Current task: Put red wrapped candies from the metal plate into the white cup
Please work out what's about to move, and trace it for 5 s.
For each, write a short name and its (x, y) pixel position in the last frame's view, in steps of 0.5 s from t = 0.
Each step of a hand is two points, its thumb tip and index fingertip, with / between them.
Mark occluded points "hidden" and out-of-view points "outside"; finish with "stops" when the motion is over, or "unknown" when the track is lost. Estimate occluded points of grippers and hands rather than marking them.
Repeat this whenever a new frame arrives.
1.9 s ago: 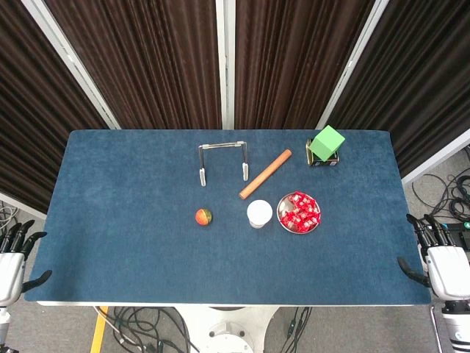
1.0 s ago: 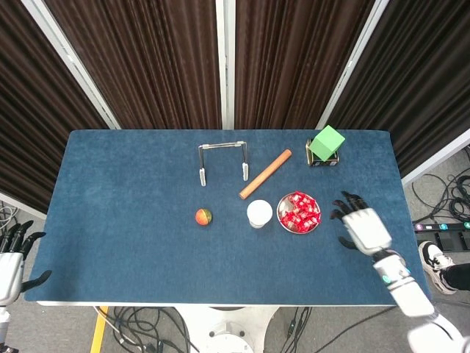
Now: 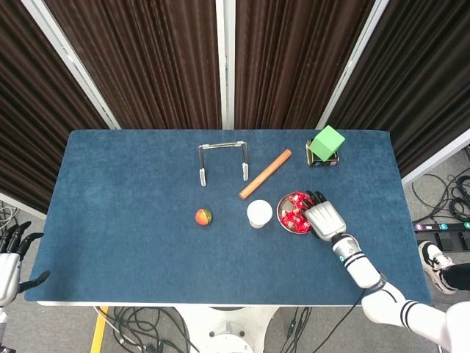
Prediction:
red wrapped candy: (303, 217) (302, 212) (281, 207) (255, 217) stops
red wrapped candy: (295, 219) (294, 218) hidden hidden (294, 218) (292, 218) (289, 216) (291, 214) (283, 204) (259, 207) (253, 214)
right robot hand: (308, 224)/(302, 212) (304, 218)/(300, 205) (286, 213)/(277, 199) (268, 215)/(256, 199) (300, 217)/(290, 198) (297, 224)/(288, 207) (293, 222)/(286, 209) (295, 220)/(288, 207) (286, 207)/(281, 199) (264, 209)/(259, 201) (277, 208)/(266, 187)

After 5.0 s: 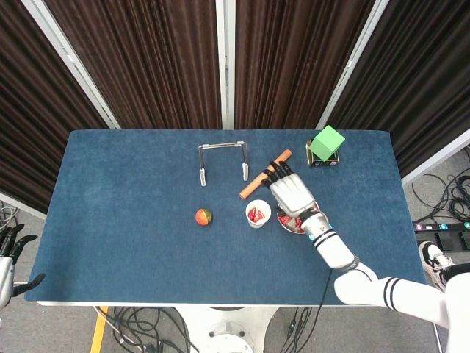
red wrapped candy: (284, 219) (284, 218) (283, 219) (282, 216) (273, 209) (262, 214) stops
red wrapped candy: hidden hidden hidden hidden hidden (308, 209) (305, 209) (307, 209) (304, 209) (302, 209) (299, 206)
right robot hand: (277, 208)/(266, 187) (291, 219)/(283, 207) (285, 221)/(279, 213) (284, 219)/(278, 211) (277, 212)/(269, 200) (269, 216)/(258, 199) (299, 219)/(290, 199) (313, 215)/(306, 198) (310, 214)/(303, 200) (306, 214)/(299, 201) (303, 210)/(297, 200)

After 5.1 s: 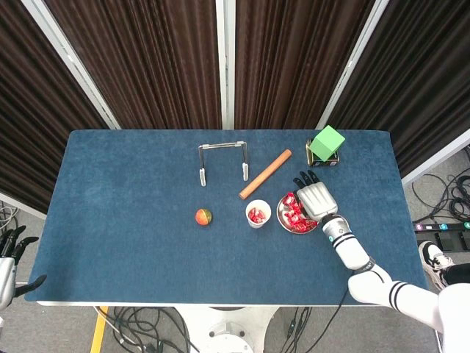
red wrapped candy: (299, 205) (263, 210) stops
red wrapped candy: (291, 218) hidden hidden (291, 218) (290, 219) (288, 216) (280, 211) (261, 215) (257, 216) stops
red wrapped candy: (294, 207) hidden hidden hidden hidden hidden hidden hidden (286, 210) stops
right robot hand: (302, 210)/(296, 199) (265, 213)/(258, 205) (271, 210)/(263, 198) (290, 214)/(280, 199) (295, 223)/(286, 211) (292, 218)/(285, 209) (284, 214)/(277, 204) (268, 217)/(258, 206) (281, 213)/(274, 202) (291, 214)/(284, 203) (289, 213)/(282, 203)

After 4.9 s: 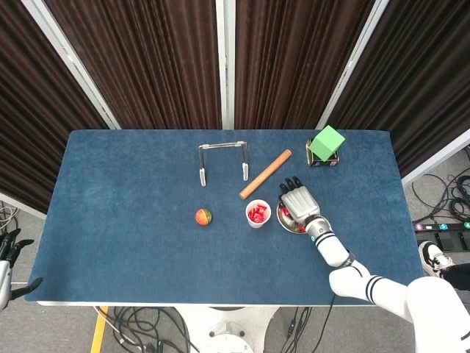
red wrapped candy: (285, 211) (283, 204) (266, 210) (253, 213) stops
red wrapped candy: hidden hidden hidden hidden (297, 208) (298, 209) (295, 209) (292, 206) (273, 204) (259, 210) (260, 213)
right robot hand: (289, 215)/(282, 204) (286, 207)/(281, 199) (270, 213)/(263, 205) (275, 212)/(257, 192) (304, 206)/(297, 191) (303, 211)/(297, 199) (300, 213)/(294, 203) (295, 209)/(290, 201) (275, 207)/(269, 198) (266, 211)/(257, 197) (295, 207)/(286, 190)

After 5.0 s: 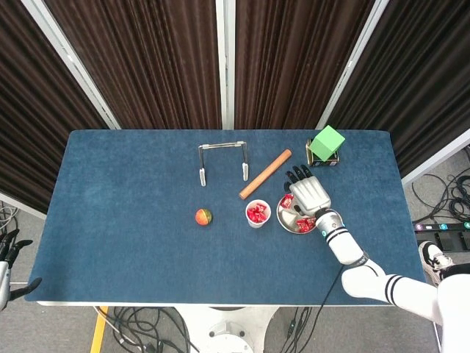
red wrapped candy: (286, 201) (285, 204) (287, 204) (287, 207) (283, 206) (267, 204) (258, 209) stops
right robot hand: (295, 207)/(286, 190) (290, 210)/(282, 196) (294, 212)/(286, 198) (292, 211)/(285, 200) (287, 208)/(281, 200) (272, 206)/(265, 199) (267, 214)/(256, 197) (311, 207)/(303, 191) (311, 208)/(304, 193) (305, 210)/(300, 200) (300, 208)/(294, 198)

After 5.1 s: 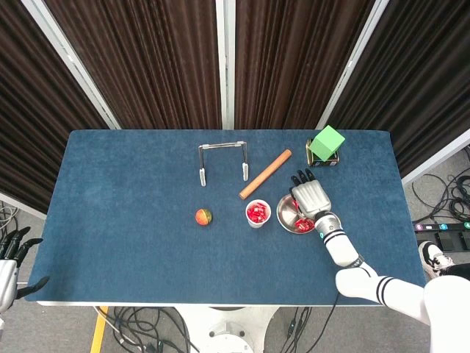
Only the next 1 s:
red wrapped candy: (296, 204) (262, 207) (255, 207)
right robot hand: (299, 207)/(293, 198) (266, 210)/(259, 201) (260, 213)/(250, 199)

